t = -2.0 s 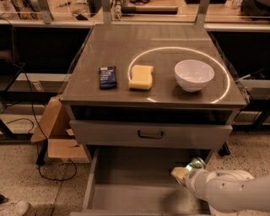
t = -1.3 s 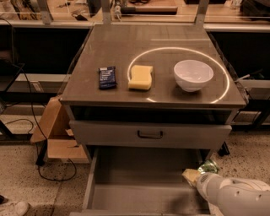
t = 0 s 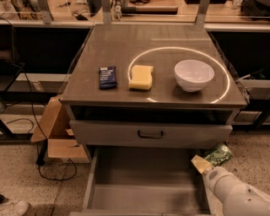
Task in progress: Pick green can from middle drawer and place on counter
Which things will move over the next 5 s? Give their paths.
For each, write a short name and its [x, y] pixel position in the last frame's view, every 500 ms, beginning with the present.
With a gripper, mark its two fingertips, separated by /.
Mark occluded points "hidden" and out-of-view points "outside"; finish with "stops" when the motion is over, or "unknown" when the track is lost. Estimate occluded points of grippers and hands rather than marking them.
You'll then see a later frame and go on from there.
green can: [214, 157] [219, 154] [218, 151] [225, 145] [240, 141] [250, 134] [251, 128] [256, 118] [259, 110] [262, 104] [258, 97]
robot gripper: [194, 159]/[205, 163] [197, 154]/[208, 159] [197, 151]/[208, 156] [203, 145]/[213, 150] [217, 141]/[227, 146] [224, 134]/[235, 139] [225, 129]/[236, 134] [229, 120]/[239, 126] [231, 113]/[242, 119] [234, 107]/[244, 113] [230, 101]/[242, 105]

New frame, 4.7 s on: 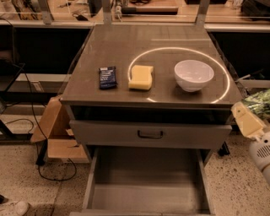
green can: [263, 103] [255, 94] [253, 89] [253, 81] [252, 76] [251, 80] [250, 83] [250, 83] [253, 69] [258, 64] [256, 56]
robot gripper: [235, 106]/[245, 112] [228, 99]/[240, 101] [226, 94]/[239, 96] [226, 86]/[239, 88] [225, 82]/[238, 84] [225, 86]/[238, 88] [224, 90]/[238, 92] [224, 90]/[238, 92] [226, 76]/[238, 78] [231, 69]/[242, 73] [229, 61]/[241, 64]

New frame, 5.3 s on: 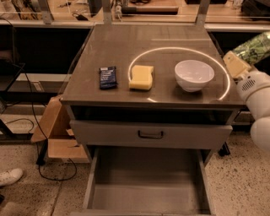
green can: [253, 49] [242, 22] [226, 5] [226, 5] [225, 5] [223, 4] [214, 2] [204, 0] [198, 0] [199, 1] [198, 3]
robot gripper: [226, 55]/[238, 57] [216, 29]/[229, 32] [201, 13]/[215, 15] [202, 12]/[215, 15] [200, 12]/[214, 14] [199, 11]/[213, 14] [191, 7]/[205, 8] [182, 2]/[197, 2] [176, 1]/[192, 1] [177, 8]/[192, 7] [176, 14]/[192, 12]

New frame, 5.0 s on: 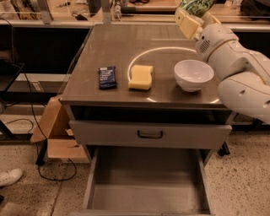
green can: [198, 3] [199, 9] [196, 10] [182, 14] [175, 18] [172, 21] [168, 24] [164, 27] [159, 29] [159, 31] [158, 33]
robot gripper: [176, 14]/[192, 12] [176, 21]/[193, 19] [174, 22]/[191, 20] [162, 28]/[179, 24] [156, 33]/[174, 28] [153, 39]/[171, 32] [149, 42]/[167, 35] [146, 45]/[164, 38] [142, 47]/[161, 40] [141, 49]/[160, 42] [142, 52]/[159, 44]

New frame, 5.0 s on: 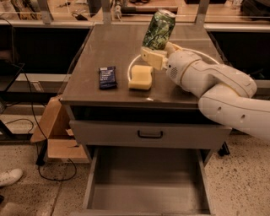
green can: [158, 33] [159, 33] [160, 32] [155, 29] [151, 27] [146, 24] [148, 15] [150, 6] [147, 5] [143, 6] [140, 10]
robot gripper: [142, 52]/[159, 44] [143, 52]/[160, 44] [144, 52]/[161, 44] [141, 49]/[157, 40] [139, 45]/[153, 36] [134, 42]/[148, 33] [137, 32]/[150, 24] [138, 23]/[152, 15] [136, 22]/[149, 14] [134, 23]/[146, 15] [132, 27]/[143, 18]

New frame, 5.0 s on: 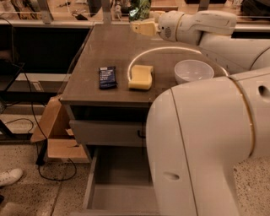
green can: [140, 10] [137, 13] [134, 17] [130, 21] [127, 23] [127, 22] [129, 18] [133, 11] [147, 9] [160, 15] [164, 24]
robot gripper: [132, 27]/[143, 18] [129, 32]/[141, 22] [127, 36]/[138, 25] [124, 41]/[134, 30] [121, 43]/[132, 32] [119, 42]/[130, 31] [119, 38]/[132, 27] [123, 31]/[136, 20] [136, 32]/[149, 21] [148, 39]/[162, 28] [153, 49]/[166, 37]

